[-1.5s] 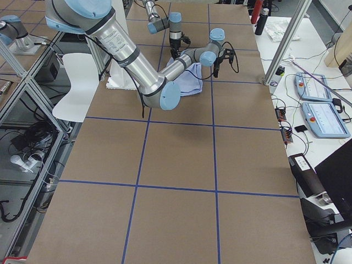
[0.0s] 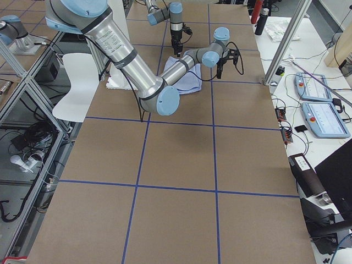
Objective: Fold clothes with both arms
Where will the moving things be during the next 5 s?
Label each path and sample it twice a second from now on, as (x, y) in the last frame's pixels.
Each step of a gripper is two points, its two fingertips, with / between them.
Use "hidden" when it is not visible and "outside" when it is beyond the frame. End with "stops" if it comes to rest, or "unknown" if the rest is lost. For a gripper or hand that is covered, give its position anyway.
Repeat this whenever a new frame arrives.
robot's left gripper: (176, 55)/(179, 57) (192, 37)/(196, 42) (208, 14)/(209, 20) outside outside outside outside outside stops
robot's right gripper: (221, 67)/(219, 78) (219, 77)/(220, 88) (223, 95)/(226, 109) (218, 124)/(224, 139) (207, 146)/(212, 164) (200, 155)/(203, 174) (199, 157)/(202, 175) (197, 160)/(198, 179) (190, 165)/(190, 184) (188, 166)/(188, 186) (188, 166)/(188, 186)

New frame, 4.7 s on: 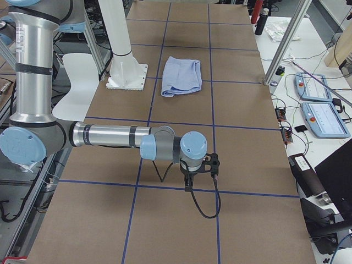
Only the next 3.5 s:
robot's right gripper: (188, 166)/(188, 186) (188, 166)/(188, 186) (189, 166)/(188, 186) (189, 167)/(187, 187) (190, 170)/(187, 190) stops

